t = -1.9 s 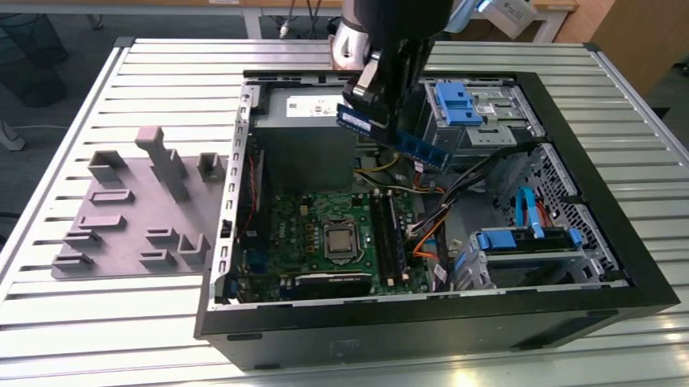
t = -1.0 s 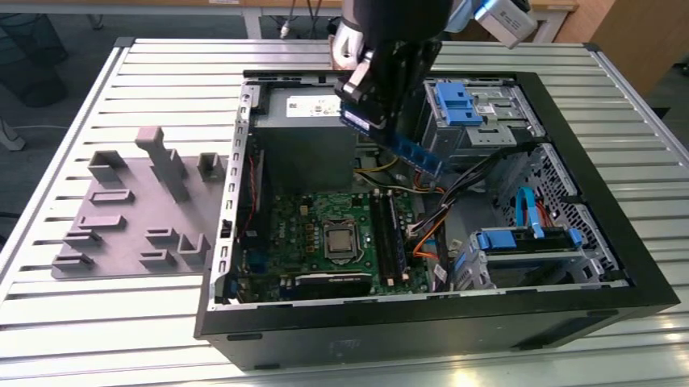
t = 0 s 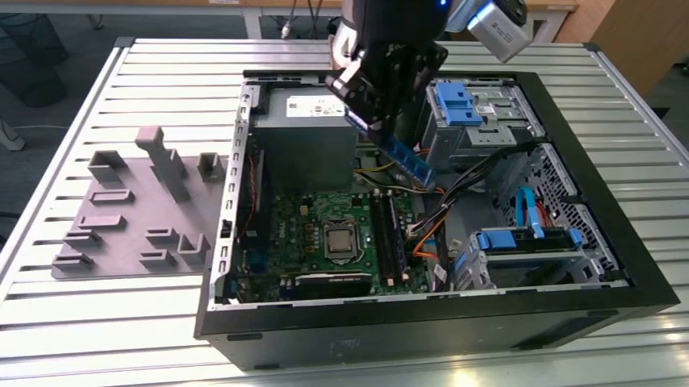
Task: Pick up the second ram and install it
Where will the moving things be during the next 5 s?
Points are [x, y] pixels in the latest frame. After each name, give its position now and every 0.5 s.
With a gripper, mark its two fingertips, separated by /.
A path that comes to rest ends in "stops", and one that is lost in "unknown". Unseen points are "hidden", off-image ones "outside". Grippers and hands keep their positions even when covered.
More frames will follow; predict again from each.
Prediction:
blue RAM stick: [389, 145] [388, 148] [387, 151] [386, 153] [385, 156] [387, 160] [388, 165] [389, 169] [391, 177] [392, 184] [393, 190]
gripper: [380, 147]/[377, 149] [379, 148]/[376, 149] [378, 149]/[375, 150] [377, 150]/[374, 151] [376, 151]/[373, 152] [375, 153]/[372, 154] [376, 156]/[373, 157] [384, 160]/[380, 161] [387, 165]/[384, 165] [389, 169]/[386, 170] [390, 174]/[387, 174]

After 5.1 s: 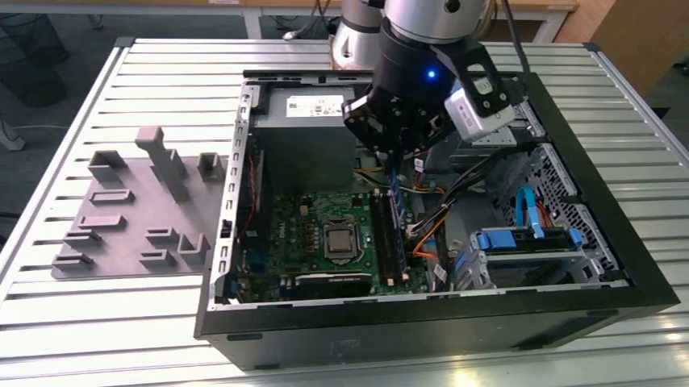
blue RAM stick: [393, 191] [393, 196] [393, 199] [393, 199] [393, 200] [393, 201] [392, 205] [391, 211] [391, 216] [390, 221] [389, 224]
gripper: [391, 175]/[388, 175] [391, 179]/[388, 179] [390, 182]/[387, 182] [390, 182]/[387, 182] [390, 182]/[387, 183] [390, 184]/[387, 184] [389, 188]/[386, 188] [388, 193]/[385, 193] [388, 200]/[385, 200] [387, 206]/[384, 206] [386, 210]/[384, 210]

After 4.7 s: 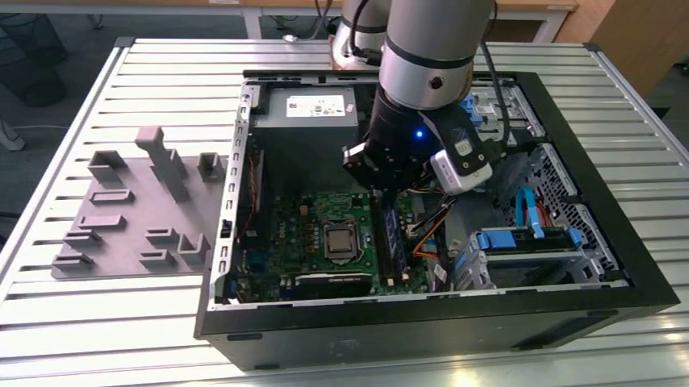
gripper: [387, 207]/[384, 207] [386, 211]/[383, 211] [385, 214]/[382, 215] [384, 218]/[381, 218] [383, 221]/[381, 221] [383, 221]/[381, 221] [386, 221]/[383, 221] stops

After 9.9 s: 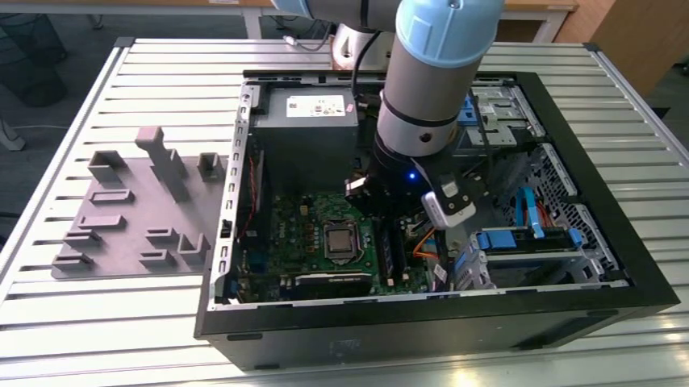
gripper: [385, 230]/[382, 230] [384, 230]/[382, 230] [385, 230]/[382, 230] [387, 230]/[379, 230] [388, 228]/[380, 228] [389, 222]/[381, 222] [391, 216]/[383, 216] [387, 215]/[387, 215] [387, 215]/[387, 215] [386, 218]/[386, 218] [386, 221]/[385, 221]

